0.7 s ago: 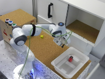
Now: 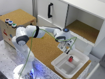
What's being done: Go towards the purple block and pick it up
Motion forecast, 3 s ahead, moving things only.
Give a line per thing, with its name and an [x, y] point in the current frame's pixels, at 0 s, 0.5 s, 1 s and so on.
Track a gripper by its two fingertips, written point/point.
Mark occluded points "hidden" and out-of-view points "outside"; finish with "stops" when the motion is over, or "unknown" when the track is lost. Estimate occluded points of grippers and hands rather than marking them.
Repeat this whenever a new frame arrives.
gripper: [71, 49]/[66, 46] [74, 53]/[69, 50] [76, 56]/[70, 53] [76, 58]/[70, 55] [75, 58]/[69, 55] [75, 57]/[69, 54] [74, 57]/[70, 55]

